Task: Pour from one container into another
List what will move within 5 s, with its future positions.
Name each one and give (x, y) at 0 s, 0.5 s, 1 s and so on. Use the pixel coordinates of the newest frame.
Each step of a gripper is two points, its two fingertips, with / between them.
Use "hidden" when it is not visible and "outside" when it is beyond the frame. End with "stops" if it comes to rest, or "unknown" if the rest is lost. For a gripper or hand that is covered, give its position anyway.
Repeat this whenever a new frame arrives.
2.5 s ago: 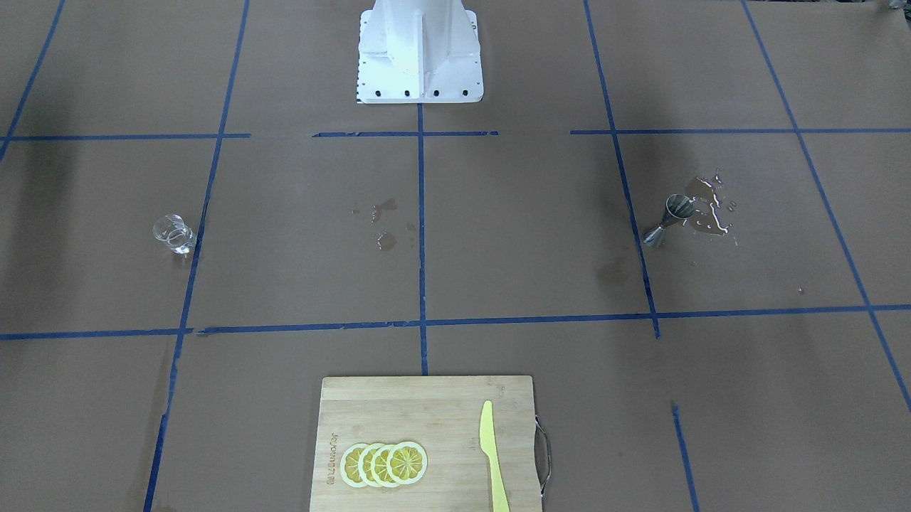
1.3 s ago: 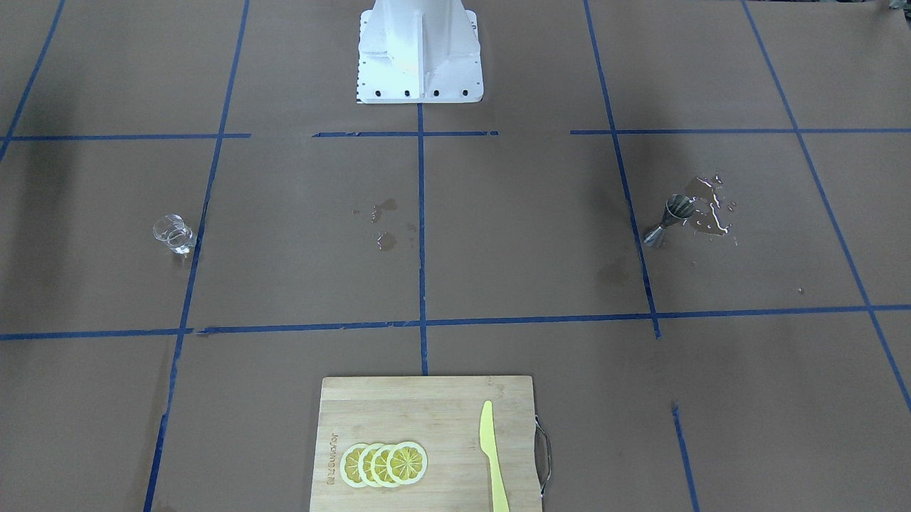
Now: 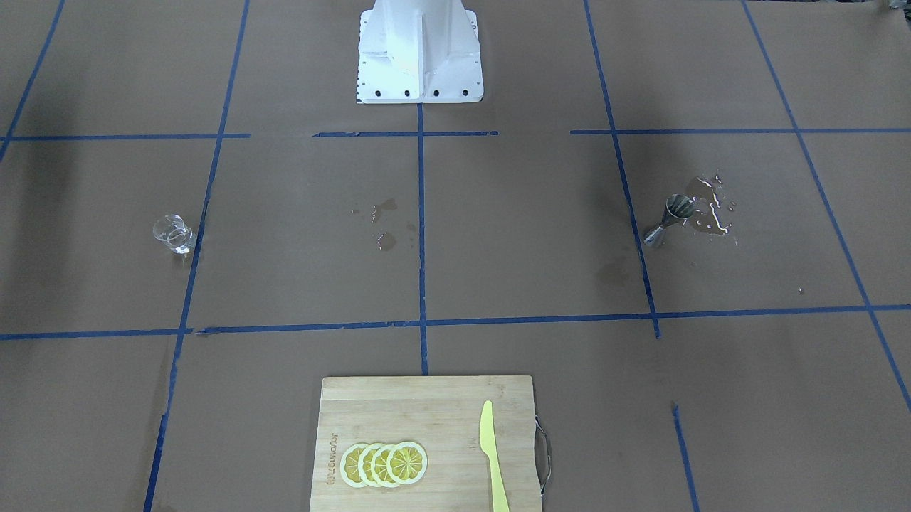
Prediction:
robot's left gripper: outside outside outside outside outside/(900, 192) (822, 230)/(770, 218) (725, 228)/(674, 223) (727, 206)/(676, 203) (750, 179)/(702, 171) (719, 184)/(670, 177) (701, 198)/(652, 193)

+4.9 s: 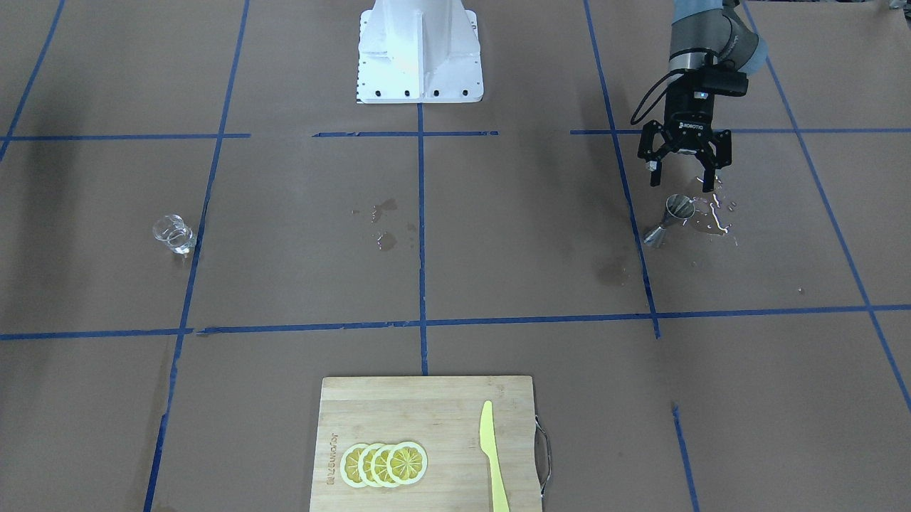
robot's left gripper: (703, 196)/(654, 191) (688, 208)/(640, 203) (678, 218)/(631, 213) (680, 221)/(634, 217) (684, 224)/(638, 221) (692, 228)/(646, 225) (691, 230)/(650, 229) (686, 233)/(654, 231) (680, 234)/(653, 233) (678, 234)/(655, 233) (674, 235)/(663, 235)

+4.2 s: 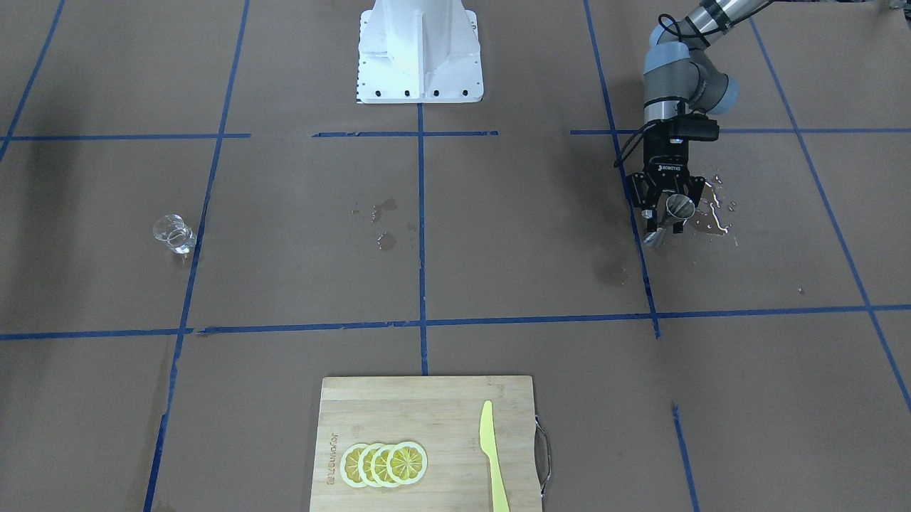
steel jigger: (670, 219) (673, 216) (675, 213) (668, 208) (647, 202) (617, 200) (595, 199) (589, 204) (583, 207) (577, 209) (575, 209)
robot's left gripper: (678, 234)/(654, 233) (678, 235)/(657, 234) (676, 235)/(665, 234) (673, 228)/(661, 227) (636, 221)/(624, 220) (599, 219)/(587, 216) (590, 223)/(578, 220) (590, 229)/(578, 226) (583, 230)/(570, 227) stops
robot's right gripper: outside outside outside outside outside (91, 232)/(38, 252) (166, 215)/(111, 233) (214, 201)/(157, 211) (199, 201)/(146, 203) (193, 207)/(141, 206) (197, 215)/(147, 214)

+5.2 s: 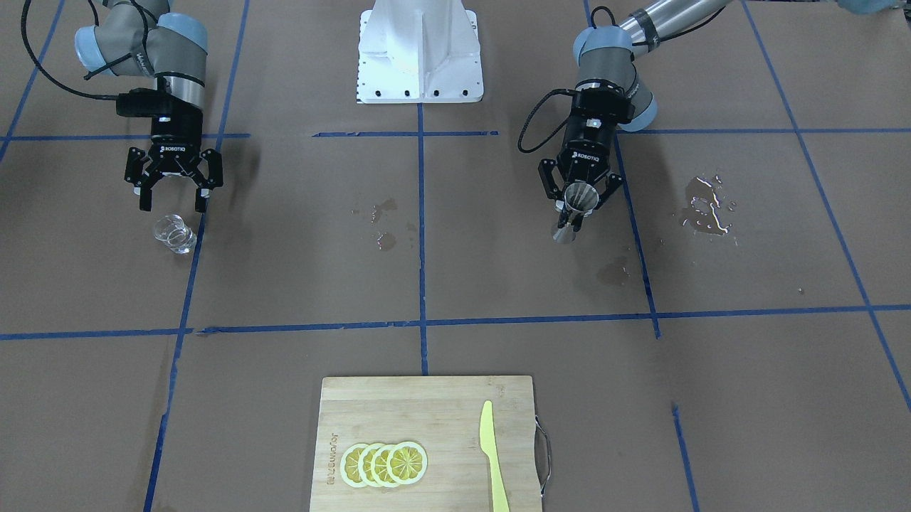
steel jigger: (575, 209) (575, 209) (575, 209) (575, 209) (575, 209) (575, 209) (575, 209) (575, 209) (575, 209) (569, 210) (545, 214)
small clear glass cup: (174, 235) (174, 235) (174, 235) (174, 235) (174, 235) (174, 235) (174, 235) (175, 233) (179, 226) (192, 217) (233, 203)
robot's left gripper: (576, 231)/(563, 228) (575, 231)/(563, 228) (576, 231)/(563, 228) (576, 231)/(563, 228) (576, 232)/(564, 229) (577, 232)/(564, 229) (577, 232)/(564, 229) (576, 232)/(564, 229) (576, 231)/(564, 229) (571, 232)/(559, 228) (542, 234)/(530, 229)
robot's right gripper: (203, 218)/(152, 216) (214, 226)/(163, 223) (218, 233)/(169, 229) (208, 239)/(161, 234) (202, 244)/(157, 239) (202, 246)/(158, 241) (201, 248)/(160, 243) (194, 251)/(167, 248) (196, 245)/(169, 242) (209, 235)/(180, 234) (253, 220)/(221, 221)

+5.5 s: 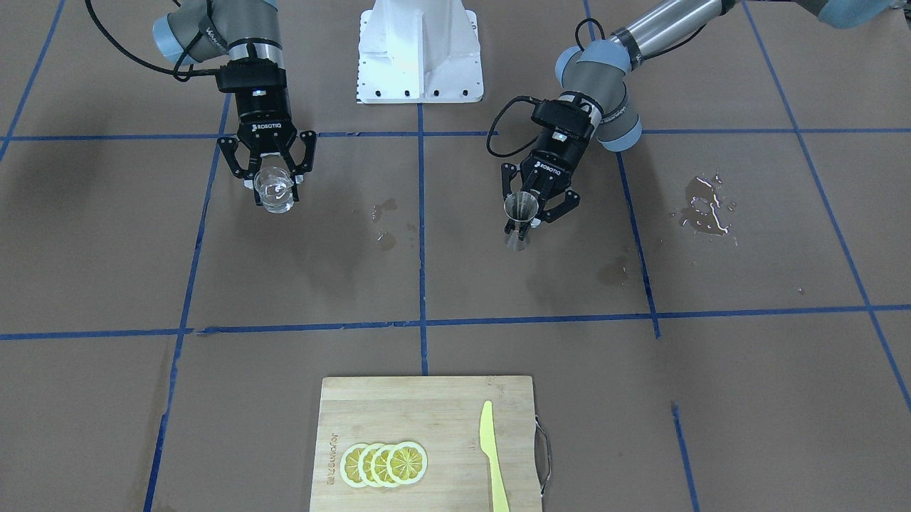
steel jigger: (520, 218) (494, 209) (469, 200) (457, 196) (445, 192) (436, 194) (427, 194) (420, 192) (416, 192) stops
small clear glass cup: (275, 189) (312, 170) (349, 152) (363, 147) (377, 143) (382, 151) (386, 157) stops
robot's left gripper: (519, 239)/(508, 234) (504, 231)/(493, 225) (470, 222)/(460, 217) (451, 216)/(441, 210) (441, 213)/(431, 208) (431, 216)/(421, 210) (424, 215)/(415, 209) (421, 214)/(411, 209) (417, 214)/(407, 208) stops
robot's right gripper: (296, 207)/(263, 210) (338, 181)/(306, 187) (372, 165)/(341, 173) (392, 156)/(360, 163) (399, 166)/(367, 171) (402, 173)/(371, 178) (402, 174)/(371, 178) (400, 178)/(369, 181) (395, 181)/(366, 183) stops

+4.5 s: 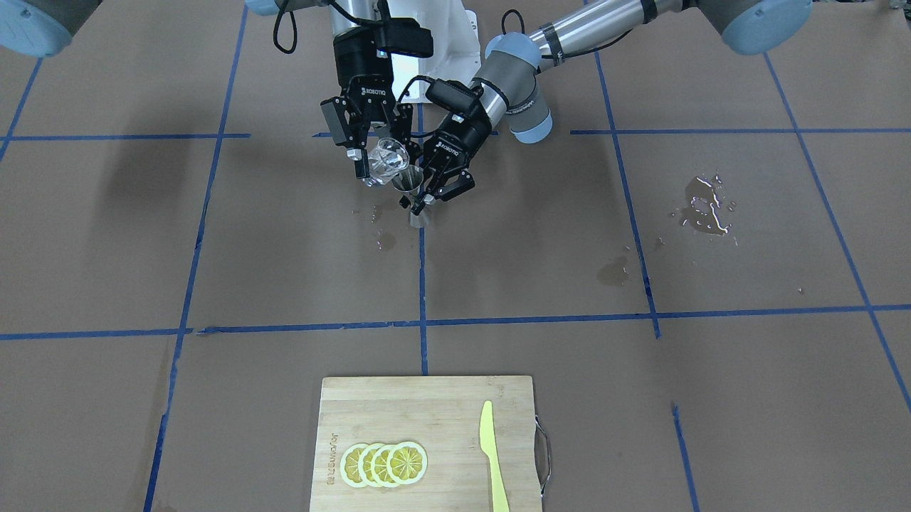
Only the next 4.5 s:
robot's right gripper: (395, 181)/(368, 183) (390, 183)/(365, 184) (385, 186)/(362, 185) (381, 187)/(361, 186) (377, 188)/(359, 185) (377, 187)/(362, 184) (372, 188)/(361, 183) (370, 187)/(361, 182) (372, 185)/(363, 180) (381, 182)/(362, 178)

